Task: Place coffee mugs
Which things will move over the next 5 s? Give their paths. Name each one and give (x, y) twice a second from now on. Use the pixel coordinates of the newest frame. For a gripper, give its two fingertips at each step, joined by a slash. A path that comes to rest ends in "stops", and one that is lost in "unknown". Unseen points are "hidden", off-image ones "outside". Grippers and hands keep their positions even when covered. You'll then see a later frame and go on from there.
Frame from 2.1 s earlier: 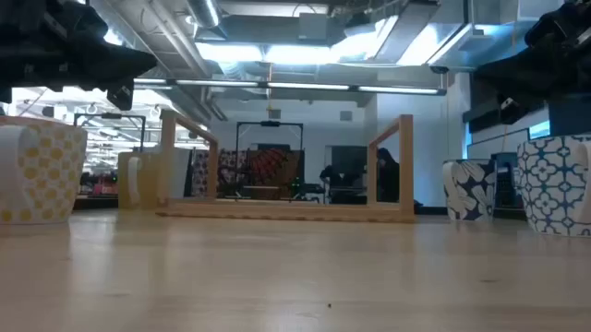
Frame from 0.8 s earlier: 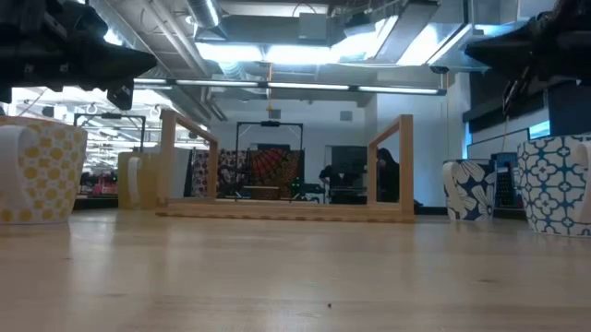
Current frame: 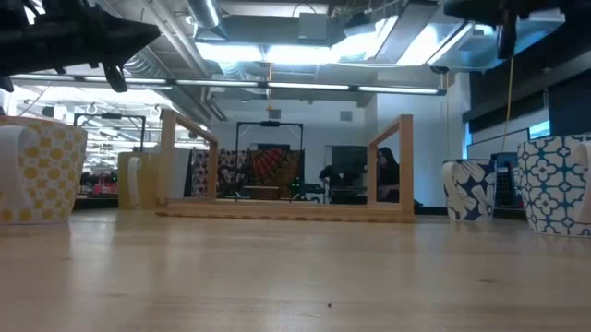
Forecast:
blue geometric patterned mug: (560, 185) (560, 185) (560, 185) (560, 185) (560, 185) (561, 184) (511, 154) (412, 117) (378, 140) (358, 170) (361, 178)
robot's left gripper: (159, 31)/(159, 31) (161, 35)/(161, 35) (163, 46)/(163, 46) (164, 50)/(164, 50) (164, 50)/(164, 50) (164, 50)/(164, 50) (164, 50)/(164, 50) (165, 53)/(165, 53) (165, 57)/(165, 57) (166, 63)/(166, 63) (166, 63)/(166, 63)
robot's right gripper: (442, 7)/(443, 9) (429, 0)/(429, 3) (529, 82)/(531, 84) (526, 119)/(550, 125) (521, 164)/(544, 165) (544, 173)/(551, 173) (491, 128)/(492, 128) (368, 77)/(368, 77) (324, 111)/(324, 111) (344, 160)/(344, 160) (345, 170)/(345, 170)

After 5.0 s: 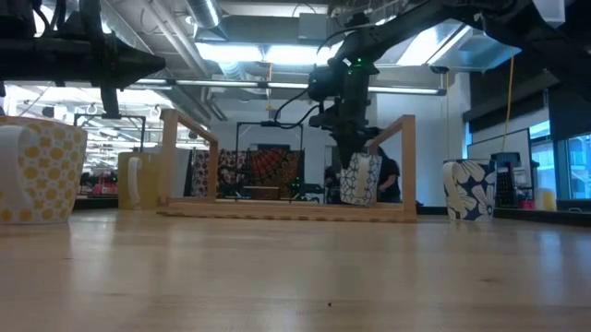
blue geometric patterned mug: (361, 179) (348, 169) (334, 171) (347, 182) (351, 185) (349, 185) stops
robot's right gripper: (345, 170)/(345, 170) (335, 156)/(335, 156) (325, 165)/(325, 165) (335, 170)/(335, 170) (336, 176)/(336, 176) (329, 177)/(336, 177) (326, 160)/(338, 162) (336, 78)/(346, 84) (397, 51)/(407, 56) (453, 108)/(469, 112) (436, 152)/(452, 155)

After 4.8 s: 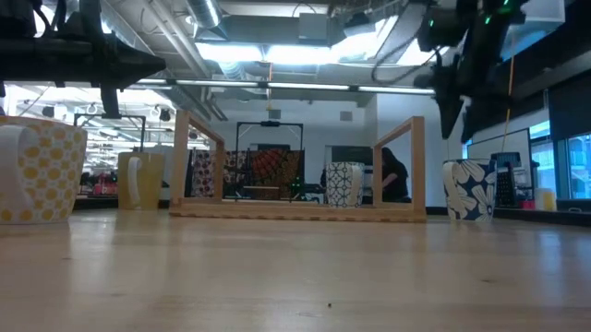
navy mug with white flowers: (469, 190) (469, 190) (471, 190) (483, 190) (488, 187) (476, 165) (423, 137) (369, 108) (324, 105) (293, 138) (297, 160)
robot's right gripper: (445, 140)/(461, 144) (436, 168)/(452, 170) (442, 170)/(449, 171) (461, 174)/(467, 174) (469, 174)/(470, 173) (474, 140)/(474, 140) (486, 99)/(486, 99) (432, 50)/(432, 50) (298, 84)/(298, 84) (284, 128)/(284, 128) (289, 139)/(289, 139)

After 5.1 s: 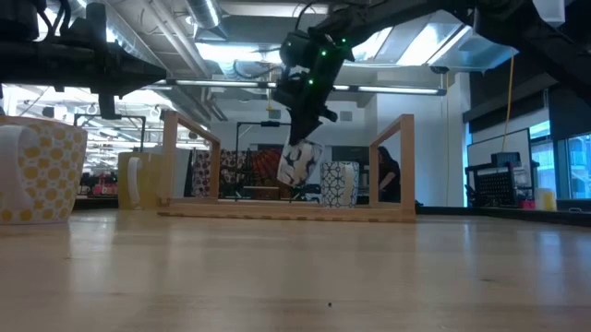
navy mug with white flowers: (299, 163) (300, 174) (308, 183) (305, 184) stops
robot's left gripper: (166, 74)/(166, 74) (166, 74)/(166, 74) (166, 74)/(166, 74) (166, 73)/(166, 73) (166, 73)/(166, 73) (166, 73)/(166, 73) (166, 73)/(166, 73) (166, 71)/(166, 68) (154, 63)/(152, 49) (115, 49)/(117, 35) (78, 92)/(72, 86)
robot's right gripper: (291, 144)/(291, 144) (293, 155)/(293, 155) (300, 165)/(300, 165) (298, 166)/(299, 166) (289, 163)/(296, 164) (285, 161)/(294, 163) (280, 157)/(289, 158) (245, 60)/(252, 70) outside outside/(382, 20) (422, 36)/(423, 55)

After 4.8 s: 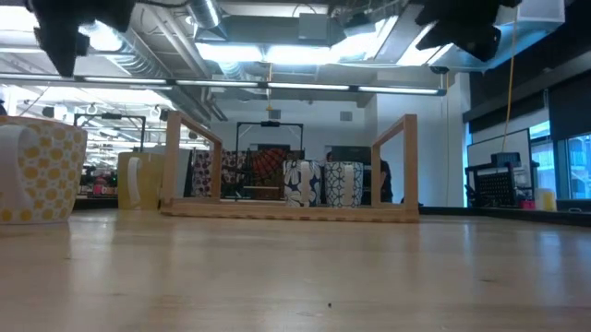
white mug with yellow dots: (35, 171) (35, 171) (35, 171) (32, 170) (77, 112) (158, 60) (204, 112) (249, 165) (255, 178) (259, 180) (260, 181)
robot's left gripper: (69, 79)/(68, 69) (82, 115)/(74, 110) (59, 146)/(50, 142) (53, 157)/(47, 155) (84, 105)/(84, 105) (183, 40)/(182, 40) (241, 94)/(241, 94) (252, 153)/(252, 153) (255, 168)/(255, 168) (262, 167)/(262, 167) (262, 170)/(262, 170)
robot's right gripper: (418, 25)/(418, 45) (421, 36)/(422, 55) (420, 45)/(422, 62) (419, 46)/(421, 62) (419, 46)/(421, 62) (418, 45)/(420, 62) (417, 51)/(421, 66) (410, 59)/(415, 74) stops

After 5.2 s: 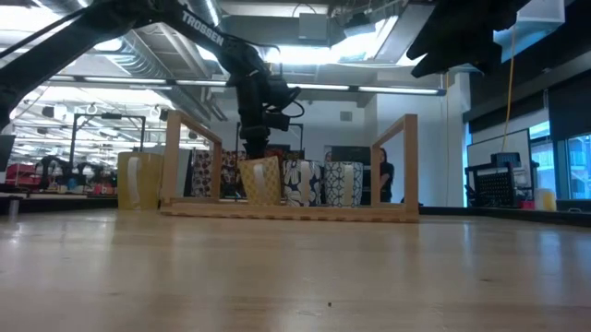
robot's left gripper: (262, 172)/(262, 172) (266, 171)/(266, 172) (270, 155)/(271, 156) (274, 116)/(276, 114) (242, 50)/(244, 44) (188, 25)/(187, 14) outside outside outside outside outside
robot's right gripper: (409, 59)/(415, 73) (409, 59)/(415, 74) (410, 59)/(415, 74) (412, 58)/(417, 74) (412, 43)/(415, 62) outside outside outside outside outside outside

